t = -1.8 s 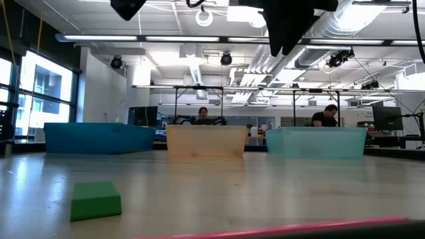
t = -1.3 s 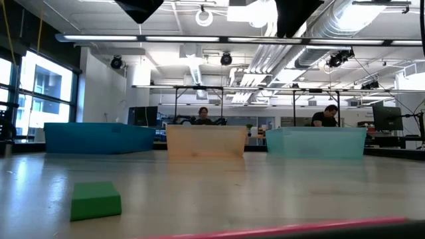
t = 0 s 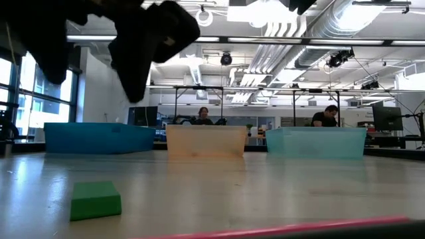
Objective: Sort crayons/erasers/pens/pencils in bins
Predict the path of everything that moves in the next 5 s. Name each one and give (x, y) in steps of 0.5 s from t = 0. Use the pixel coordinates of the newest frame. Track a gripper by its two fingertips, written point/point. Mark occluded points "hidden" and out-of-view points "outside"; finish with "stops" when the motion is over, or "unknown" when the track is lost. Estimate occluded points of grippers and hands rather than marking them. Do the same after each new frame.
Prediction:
green eraser: (96, 200) (96, 200) (96, 200) (98, 200) (110, 198) (215, 144) (315, 88) (349, 40) hidden hidden hidden
robot's left gripper: (135, 100)/(67, 84) (125, 163)/(49, 168) (127, 207)/(46, 227) (109, 220)/(68, 232) (111, 205)/(83, 211) (194, 163)/(186, 164) (301, 103)/(306, 96) (344, 50)/(351, 41) (345, 24)/(351, 16) outside outside
robot's right gripper: (292, 12)/(299, 15) (292, 12)/(299, 15) (292, 12)/(299, 15) (293, 13)/(299, 15) (303, 0)/(308, 4) outside outside outside outside outside outside

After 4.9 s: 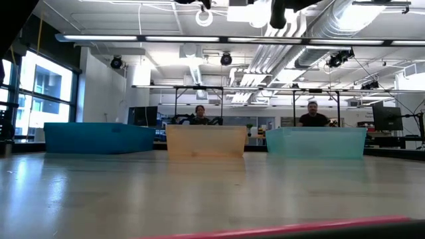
green eraser: hidden hidden hidden hidden hidden hidden (310, 11) (308, 39) (309, 76) (302, 110) (312, 130)
robot's left gripper: outside outside outside outside (332, 10)/outside (287, 33)/(294, 25) (252, 38)/(256, 33) (233, 75)/(235, 70) (229, 83)/(233, 78) (225, 85)/(230, 81) (225, 85)/(231, 81)
robot's right gripper: outside outside outside outside outside outside (313, 3)/(313, 3) (313, 23)/(313, 23) (313, 71)/(313, 71) (304, 107)/(304, 107) (311, 127)/(311, 127)

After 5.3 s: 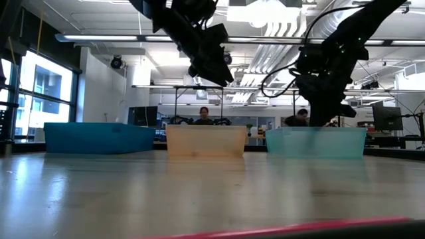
green eraser: (314, 136) (323, 154) stops
robot's left gripper: (225, 85)/(231, 81) (209, 74)/(213, 72) (191, 44)/(195, 40) (184, 67)/(187, 63) (170, 78)/(171, 74) (137, 86)/(140, 84) (132, 82)/(136, 77) stops
robot's right gripper: (311, 129)/(313, 130) (305, 117)/(311, 122) (280, 73)/(284, 79) (267, 42)/(271, 48) (273, 34)/(276, 42) (315, 35)/(307, 45) (400, 26)/(361, 45) outside/(411, 82) outside outside outside

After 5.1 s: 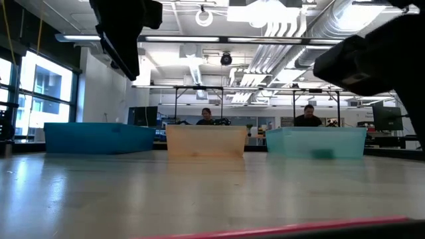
black pen: (345, 232) (346, 232) (351, 232) (344, 210) (306, 153) hidden hidden hidden hidden hidden hidden
pink pencil with orange cap eraser: (272, 230) (220, 223) (136, 203) (128, 183) (134, 174) (139, 171) (144, 170) stops
robot's left gripper: (134, 80)/(137, 77) (134, 80)/(137, 77) (134, 80)/(137, 77) (124, 81)/(121, 74) (101, 76)/(87, 69) (92, 66)/(65, 37) (118, 18)/outside outside outside outside outside
robot's right gripper: outside outside outside outside outside (337, 107)/(334, 110) (228, 9)/(230, 14) outside outside outside outside

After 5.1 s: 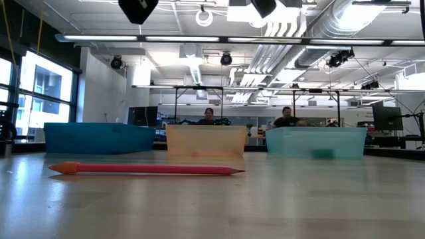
black pen: hidden (132, 36) (127, 63) (117, 79) (109, 95) (107, 111) (107, 120) hidden hidden hidden hidden
robot's left gripper: outside (145, 14)/(144, 12) (137, 52)/(137, 51) (129, 70)/(130, 69) (116, 90)/(116, 90) (112, 110)/(113, 109) (110, 122)/(112, 121) (107, 116)/(113, 115) (122, 74)/(126, 71) (106, 62)/(106, 54) (85, 52)/(80, 40)
robot's right gripper: outside outside outside/(171, 15) (177, 25)/(187, 31) (181, 51)/(189, 56) (187, 59)/(194, 63) (187, 60)/(195, 64) (187, 60)/(195, 64) (192, 62)/(198, 64) (199, 48)/(206, 53) (193, 7)/(200, 19)

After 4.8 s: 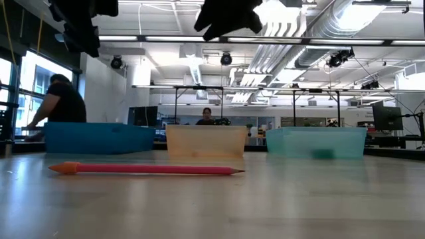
pink pencil with orange cap eraser: (146, 169) (146, 169) (146, 169) (146, 169) (146, 169) (146, 169) (148, 169) (155, 158) (192, 94) (229, 31) hidden
robot's left gripper: (97, 56)/(95, 46) (65, 47)/(57, 34) (67, 45)/(53, 28) (89, 88)/(73, 71) (83, 153)/(67, 152) (84, 179)/(66, 185) (94, 181)/(88, 183) (90, 181)/(90, 181) (135, 124)/(135, 124) (223, 14)/(222, 12) outside
robot's right gripper: (197, 31)/(204, 39) outside/(202, 12) (225, 14)/(233, 25) (251, 3)/(258, 11) outside/(263, 3) outside/(265, 5) outside/(266, 5) outside outside outside outside

